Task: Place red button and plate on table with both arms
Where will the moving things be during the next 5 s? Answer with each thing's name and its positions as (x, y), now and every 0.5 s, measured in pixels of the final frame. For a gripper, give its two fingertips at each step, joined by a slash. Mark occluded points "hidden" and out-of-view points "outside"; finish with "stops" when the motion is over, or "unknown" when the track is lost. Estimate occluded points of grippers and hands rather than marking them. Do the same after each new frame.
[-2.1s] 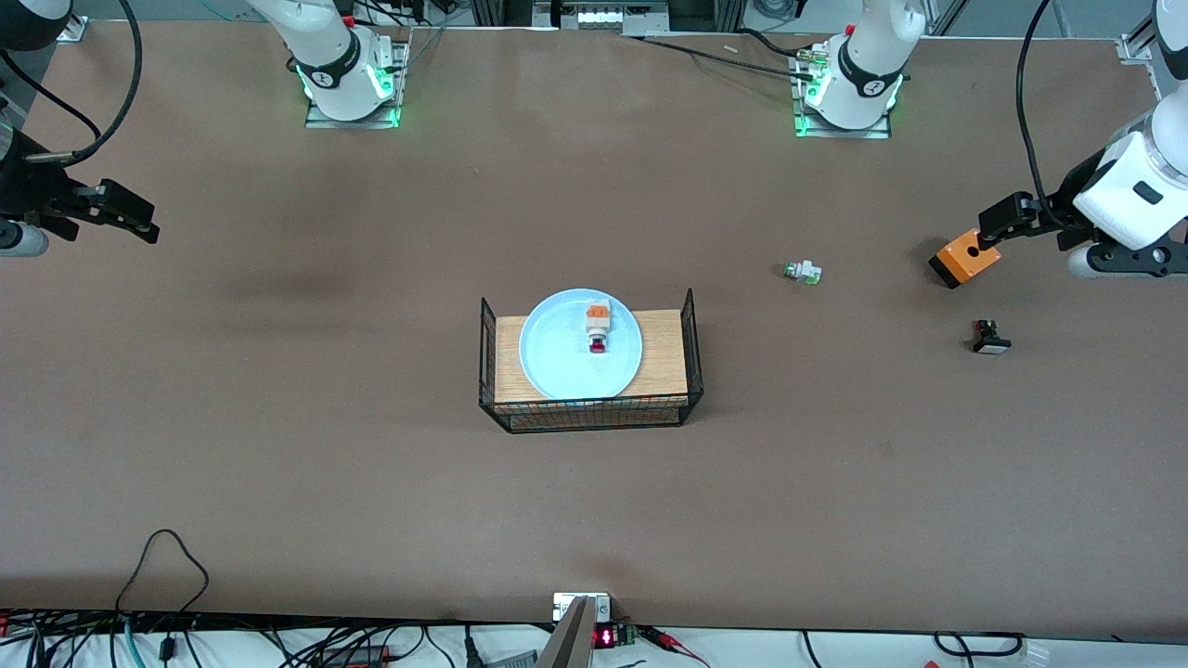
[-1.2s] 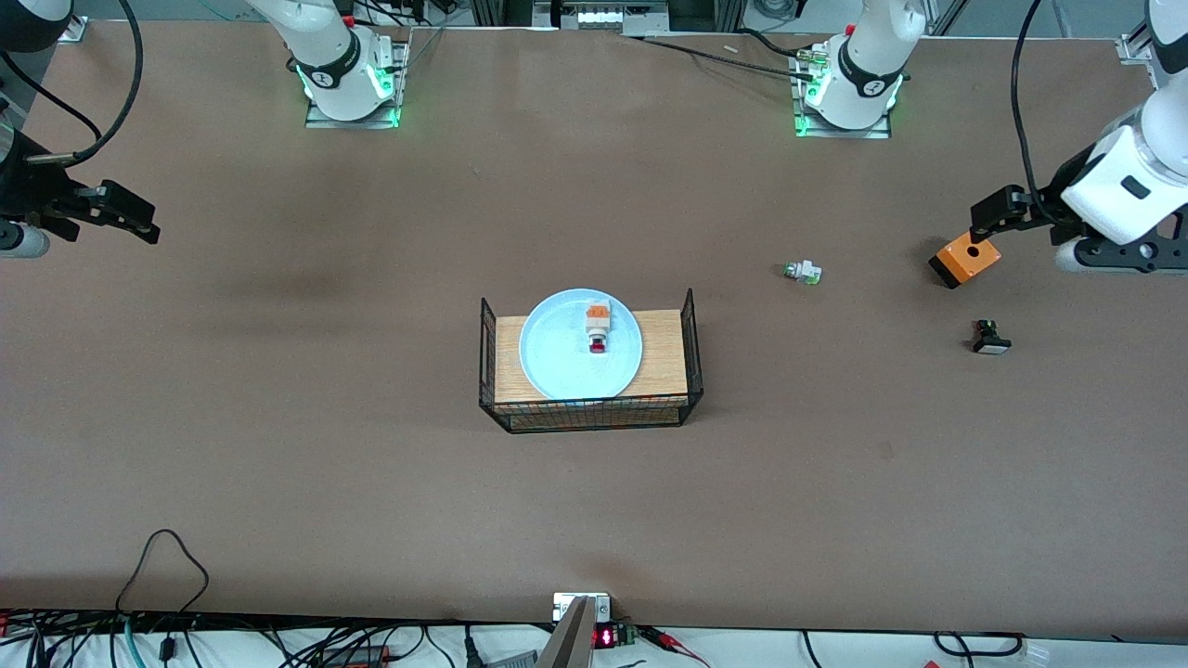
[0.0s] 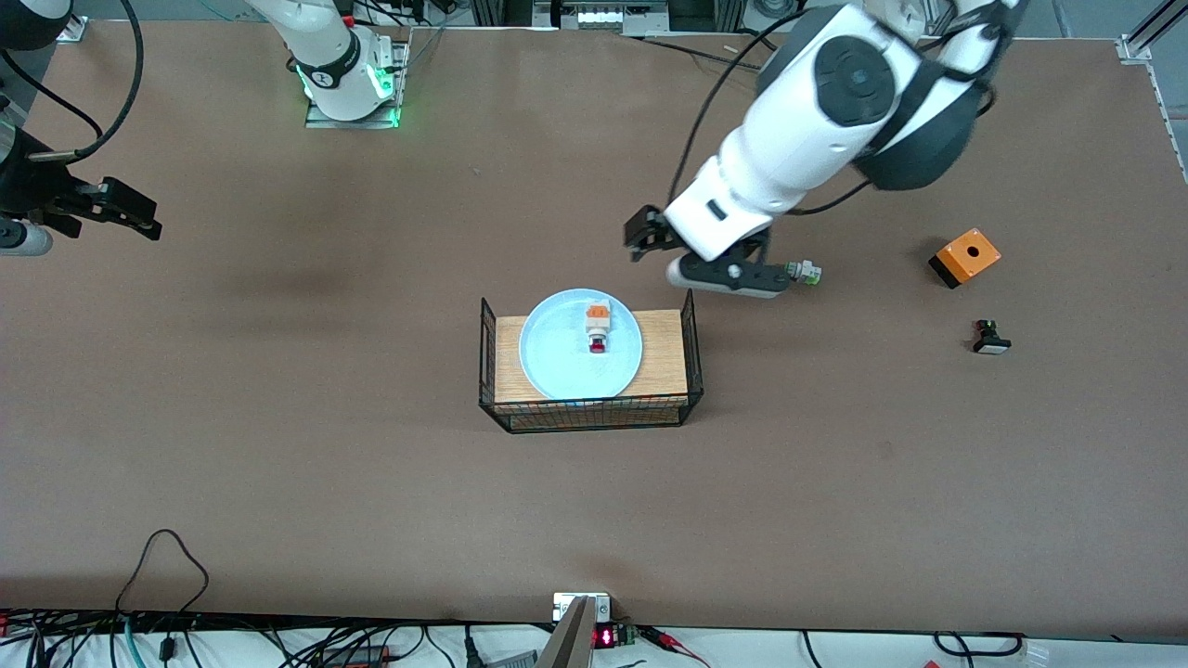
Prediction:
red push button with white and orange body: (598, 327) (598, 327) (598, 327) (598, 327) (593, 329) (613, 323) (761, 308) (906, 335) (920, 366) (907, 378) (901, 379)
robot's left gripper: (632, 256)/(695, 264) (576, 305)/(637, 309) (570, 314)/(627, 320) (566, 314)/(620, 320) (579, 323)/(607, 326) (596, 319)/(622, 320) (736, 303)/(767, 303) (896, 326)/(926, 331) (916, 363)/(939, 369) (889, 378)/(910, 385) (888, 374)/(934, 390)
robot's right gripper: (83, 230)/(157, 232) (84, 229)/(157, 232) (84, 229)/(157, 231) (84, 229)/(157, 232) (84, 230)/(158, 232) (89, 232)/(161, 234) (131, 234)/(198, 235) (309, 245)/(367, 259) (441, 251)/(488, 284) (506, 274)/(542, 314) (514, 294)/(547, 334)

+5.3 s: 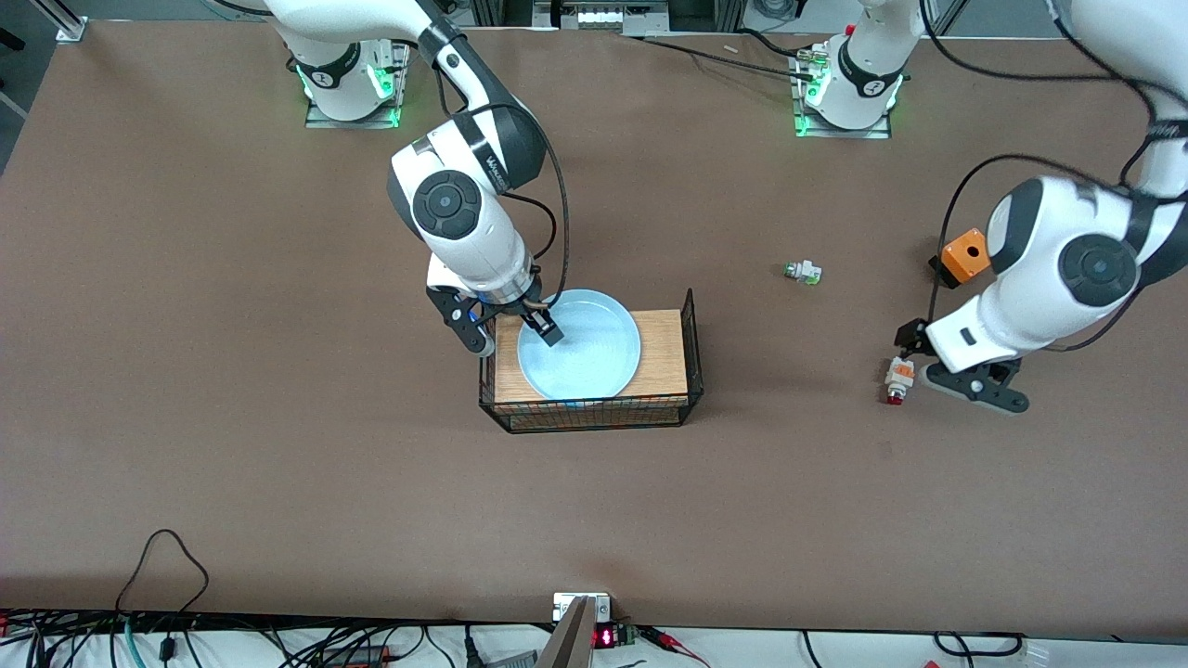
light blue plate: (579, 345) (581, 349) (583, 345) (581, 314) (517, 312) (414, 327) (319, 341) (289, 345) (304, 342) (317, 331) (325, 327)
robot's left gripper: (906, 352)/(963, 373) (940, 294)/(1010, 313) (968, 282)/(1040, 293) (970, 284)/(1038, 291) (971, 264)/(1040, 271) (966, 264)/(1036, 271) stops
robot's right gripper: (523, 300)/(551, 335) (533, 311)/(546, 328) (542, 316)/(543, 318) (540, 288)/(541, 289) (511, 225)/(512, 226) (366, 275)/(367, 276) (256, 321)/(257, 322) (213, 330)/(215, 330) (248, 346)/(250, 346) (269, 329)/(270, 328) (249, 320)/(281, 321)

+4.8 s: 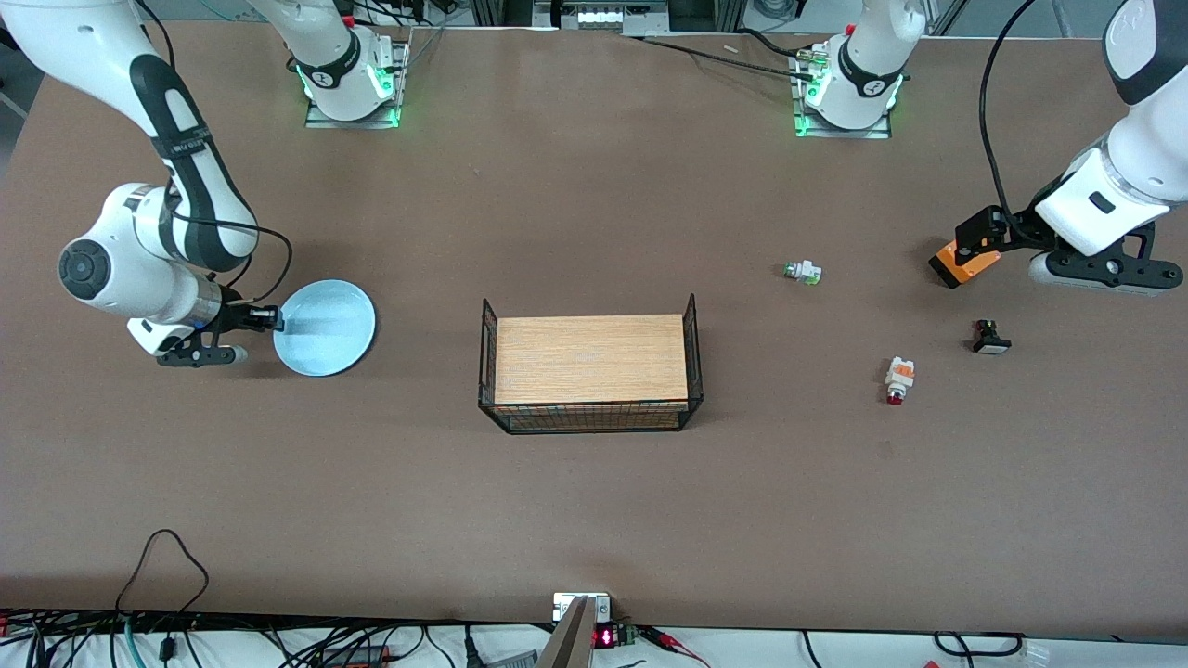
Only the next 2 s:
robot's right gripper: (264, 325)/(280, 324) (226, 319)/(278, 321) (159, 296)/(222, 301) (57, 262)/(127, 271) (76, 257)/(145, 265)

